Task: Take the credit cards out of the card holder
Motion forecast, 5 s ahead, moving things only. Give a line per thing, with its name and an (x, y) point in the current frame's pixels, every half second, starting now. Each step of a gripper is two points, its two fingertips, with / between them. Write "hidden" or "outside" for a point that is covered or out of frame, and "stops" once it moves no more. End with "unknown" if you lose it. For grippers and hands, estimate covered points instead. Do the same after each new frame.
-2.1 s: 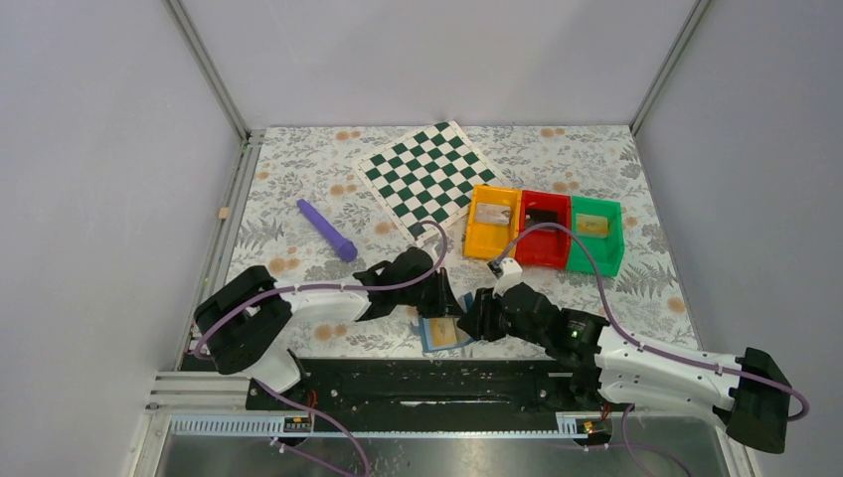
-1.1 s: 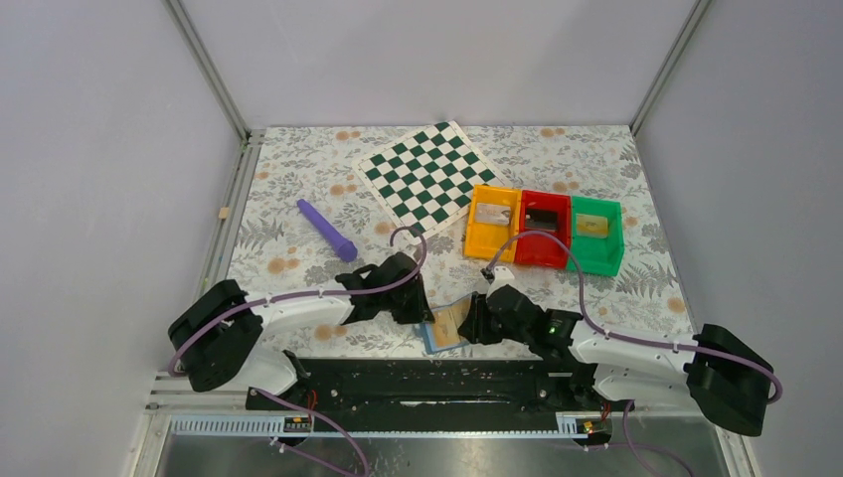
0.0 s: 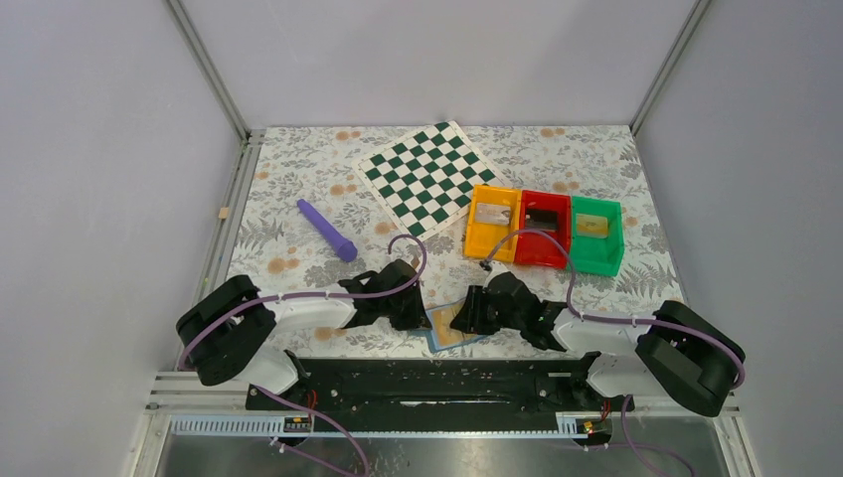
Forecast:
robot's right gripper: (451, 324)/(459, 324) (458, 323)/(458, 323) (454, 327)/(457, 327) (453, 326)/(456, 326) (458, 325)/(458, 325) (470, 323)/(470, 323) (471, 322)/(472, 322) (464, 313)/(466, 314) (455, 316)/(459, 317) stops

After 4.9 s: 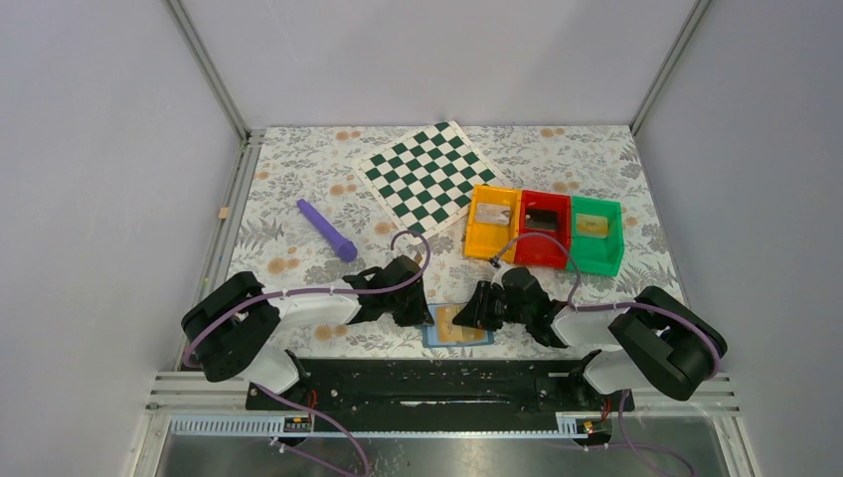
gold credit card: (449, 325) (455, 321) (465, 319) (468, 319) (467, 318) (461, 325) (457, 330) (454, 313) (453, 295) (456, 286) (471, 244)
robot's left gripper: (433, 323)/(433, 323) (432, 322)/(432, 322) (430, 322)/(430, 322) (421, 325)/(421, 325) (422, 302)/(431, 303) (437, 302)/(447, 307) (453, 317)/(453, 317) (445, 303)/(445, 303) (441, 281)/(441, 281) (438, 274)/(438, 274) (414, 280)/(435, 276)
robot's right gripper: (454, 321)/(458, 322) (462, 317)/(462, 317) (472, 317)/(472, 317) (477, 314)/(477, 314) (475, 306)/(475, 306) (466, 321)/(466, 321) (464, 329)/(464, 329) (466, 302)/(475, 298) (468, 293)/(474, 293) (470, 289)/(470, 289) (483, 246)/(483, 246)

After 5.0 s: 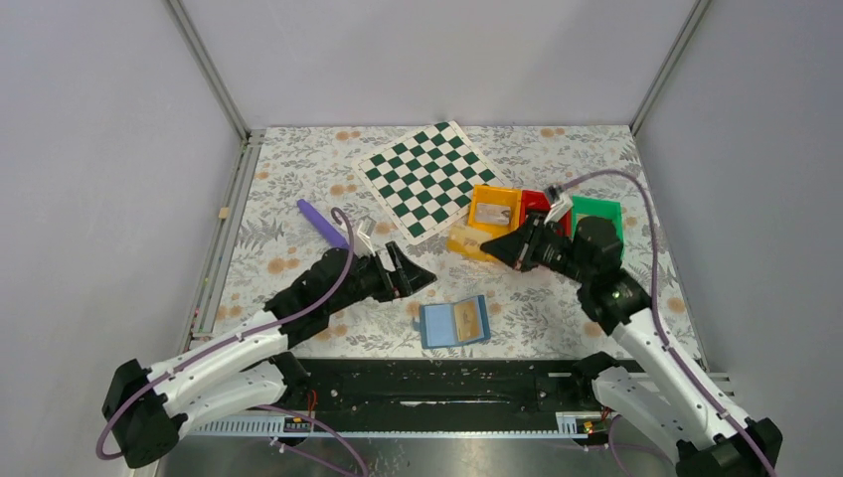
gold credit card: (472, 244) (539, 229) (594, 216) (594, 210) (591, 208) (587, 209) (587, 210) (588, 211) (591, 216) (591, 236) (591, 246)
robot's left gripper: (413, 280)/(435, 276) (378, 275)/(413, 281) (363, 274)/(399, 283) (346, 257)/(386, 264) (340, 253)/(380, 258) (344, 253)/(383, 258) (349, 254)/(388, 259) (349, 254)/(388, 259) (350, 254)/(389, 258) (350, 252)/(389, 257) (345, 248)/(385, 251)
robot's right gripper: (484, 244)/(484, 244) (571, 204)/(571, 204) (610, 212)/(610, 212) (605, 200)/(605, 200) (598, 203)/(598, 203) (594, 201)/(594, 201) (593, 203)/(593, 203) (592, 203)/(593, 203) (596, 200)/(599, 200) (604, 189)/(609, 190) (600, 223)/(609, 228)

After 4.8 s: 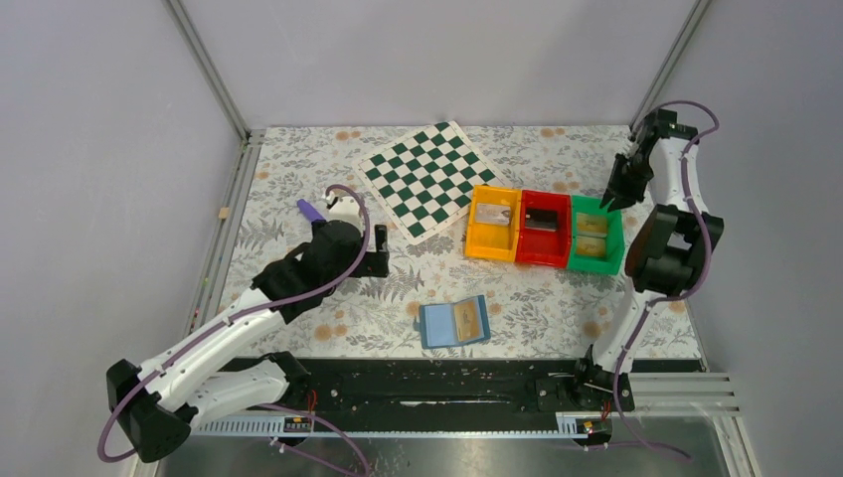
gold credit card: (466, 320) (466, 320) (466, 320) (468, 321) (465, 320) (461, 319) (460, 319) (458, 319) (447, 319) (434, 317) (430, 323)
robot's left gripper: (348, 249)/(387, 252) (352, 256)/(389, 259) (420, 307)/(440, 309) (439, 327)/(452, 326) (441, 323)/(455, 322) (447, 320)/(460, 319) (450, 320)/(457, 320) (457, 321)/(457, 321) (446, 321)/(446, 321) (430, 315)/(430, 315) (427, 325)/(427, 325)
robot's right gripper: (601, 207)/(608, 210) (587, 227)/(596, 231) (491, 274)/(498, 276) (467, 306)/(471, 306) (473, 323)/(478, 324) (470, 322)/(474, 323) (470, 322)/(474, 323) (470, 322)/(474, 323) (470, 321)/(474, 322) (471, 321)/(478, 322) (468, 303)/(476, 298)

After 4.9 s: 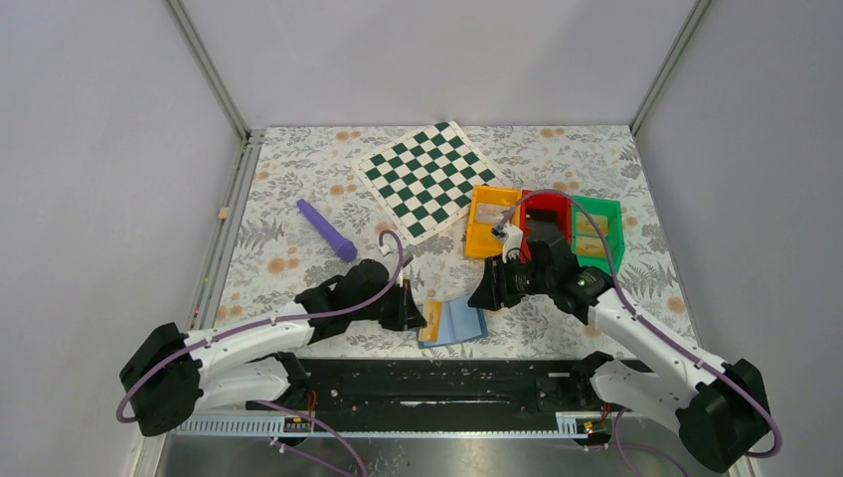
gold credit card: (429, 321) (436, 335) (441, 344) (441, 346) (441, 347) (441, 345) (465, 320) (507, 278) (549, 237) (582, 217) (597, 217)
robot's left gripper: (427, 323)/(427, 323) (432, 342)/(432, 342) (436, 344)/(436, 344) (437, 346)/(437, 346) (435, 345)/(435, 345) (437, 341)/(437, 341) (437, 340)/(437, 340) (429, 333)/(436, 337) (381, 286)/(413, 296) (345, 275)/(382, 285) (336, 269)/(375, 278)
robot's right gripper: (469, 303)/(477, 298) (455, 311)/(461, 305) (447, 325)/(450, 319) (446, 329)/(446, 326) (445, 331)/(445, 327) (445, 336)/(445, 336) (445, 331)/(445, 329) (450, 315)/(450, 315) (522, 218)/(522, 218) (602, 213)/(602, 213) (605, 208)/(605, 208)

